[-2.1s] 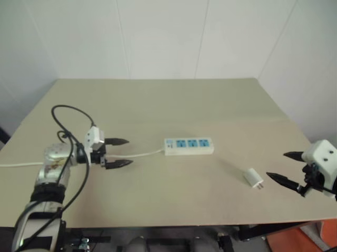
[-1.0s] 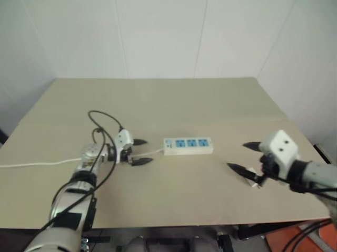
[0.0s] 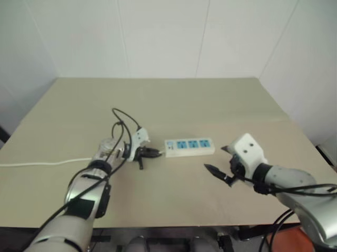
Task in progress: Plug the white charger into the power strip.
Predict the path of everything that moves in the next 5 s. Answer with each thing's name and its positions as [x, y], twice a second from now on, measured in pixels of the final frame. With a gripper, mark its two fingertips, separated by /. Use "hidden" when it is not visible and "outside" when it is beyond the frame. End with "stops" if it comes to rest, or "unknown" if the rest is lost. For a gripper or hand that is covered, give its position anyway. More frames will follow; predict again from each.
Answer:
white power strip with blue sockets: [190, 148] [186, 165] [185, 173] [185, 173] [185, 173] [185, 173] [185, 173] [187, 174] stops
left gripper: [161, 152]/[162, 155] [154, 167]/[155, 171] [153, 169]/[154, 181] [155, 153]/[156, 173] [164, 158]/[165, 180] [166, 160]/[168, 182] [167, 162]/[168, 181] [168, 163]/[169, 182] [171, 163]/[172, 182] stops
right gripper: [221, 148]/[204, 164] [212, 149]/[198, 165] [211, 147]/[197, 162] [220, 146]/[204, 162] [227, 148]/[209, 163] [229, 148]/[211, 163] [233, 141]/[215, 156] [244, 149]/[236, 158] [249, 165]/[247, 169] [249, 170]/[246, 175] [249, 171]/[246, 177]

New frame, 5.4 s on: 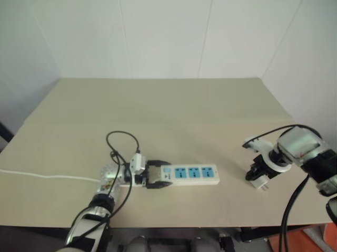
white power strip with blue sockets: [190, 175] [190, 175] [188, 176] [183, 177] [179, 179] stops
white charger: [258, 180] [232, 147] [205, 139] [188, 152] [172, 165] [171, 165] [171, 165] [171, 167] [170, 169] stops
left gripper: [172, 164]/[173, 183] [171, 164]/[172, 183] [169, 165]/[170, 184] [165, 167]/[166, 186] [161, 169]/[163, 188] stops
right gripper: [249, 173]/[246, 178] [226, 140]/[221, 149] [201, 132]/[196, 139] [184, 144]/[181, 152] [167, 156]/[165, 165] [167, 157]/[165, 166] [166, 157]/[164, 166] [166, 160]/[164, 168] [165, 162]/[163, 172] stops

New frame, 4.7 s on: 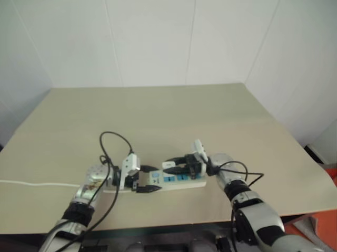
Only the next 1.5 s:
left gripper: [160, 170]/[162, 188] [159, 170]/[162, 188] [157, 168]/[158, 187] [142, 156]/[141, 177]
right gripper: [164, 162]/[162, 171] [165, 162]/[163, 173] [173, 158]/[173, 178] [201, 150]/[203, 172]

